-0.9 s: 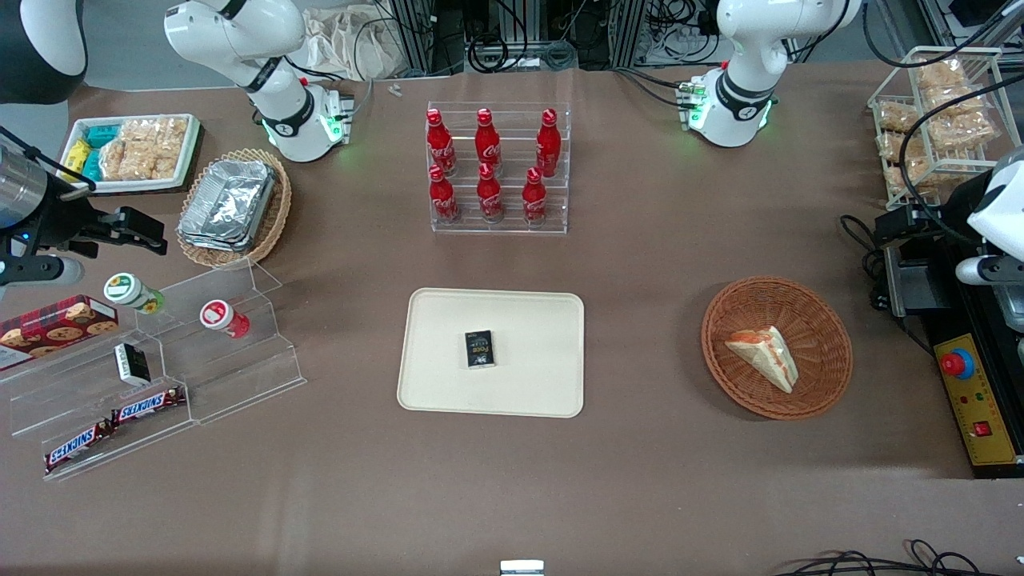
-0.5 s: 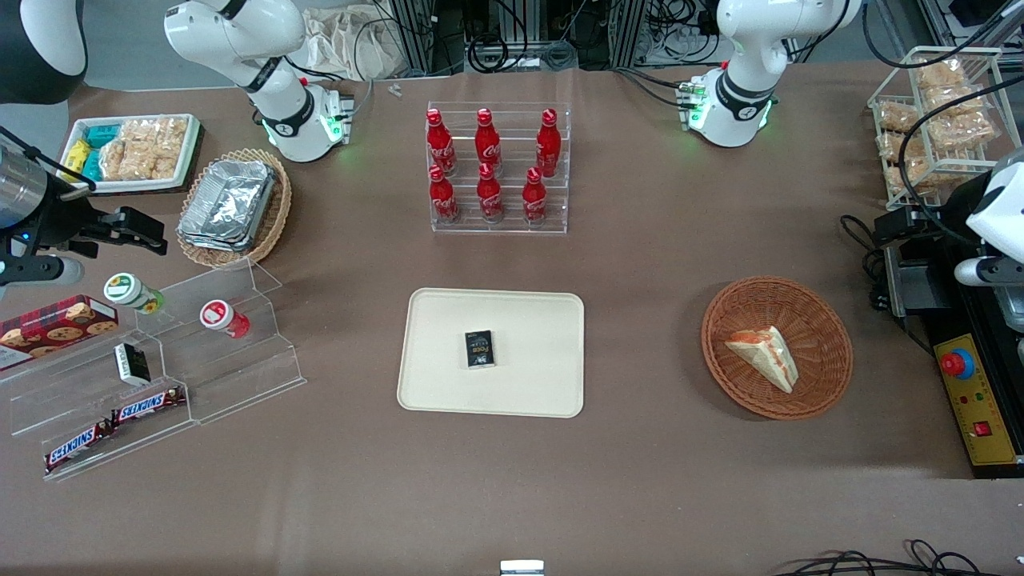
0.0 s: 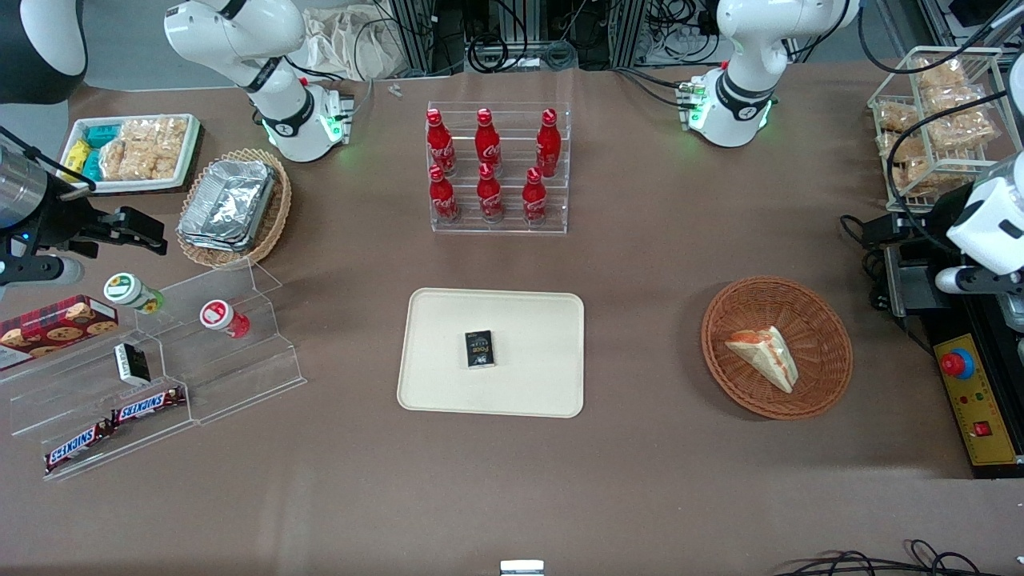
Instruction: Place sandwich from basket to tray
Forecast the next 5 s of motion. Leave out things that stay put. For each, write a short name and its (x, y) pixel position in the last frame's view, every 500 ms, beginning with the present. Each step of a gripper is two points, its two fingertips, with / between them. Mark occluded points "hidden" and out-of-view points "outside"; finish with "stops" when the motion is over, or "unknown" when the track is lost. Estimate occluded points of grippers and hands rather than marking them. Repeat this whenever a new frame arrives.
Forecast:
wrapped triangular sandwich: (765, 355) (765, 355) (765, 355) (765, 355) (765, 355) (765, 354) (775, 346) (813, 313) (803, 289) (729, 288) (642, 308)
gripper: (865, 250)/(927, 249) (815, 282)/(866, 274) (776, 328)/(815, 307) (774, 354)/(808, 328) (763, 366)/(794, 339) (762, 363)/(785, 343) (773, 349)/(780, 343) (830, 299)/(837, 294) (804, 279)/(813, 277) (739, 267)/(749, 267) (637, 292)/(646, 293)

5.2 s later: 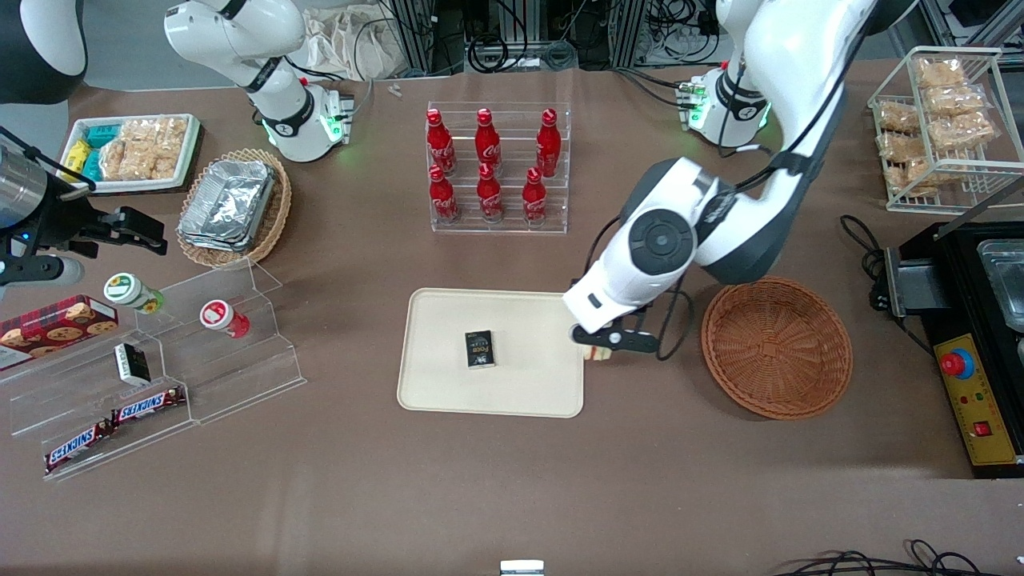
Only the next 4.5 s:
wrapped triangular sandwich: (597, 325) (561, 344) stops
gripper: (594, 307)/(602, 308) (559, 334)/(566, 335) (555, 342)/(562, 343) (554, 334)/(587, 338) (602, 308)/(653, 309) (710, 292)/(767, 289) (790, 277)/(849, 271) (798, 277)/(858, 270) (826, 270)/(888, 265) unknown

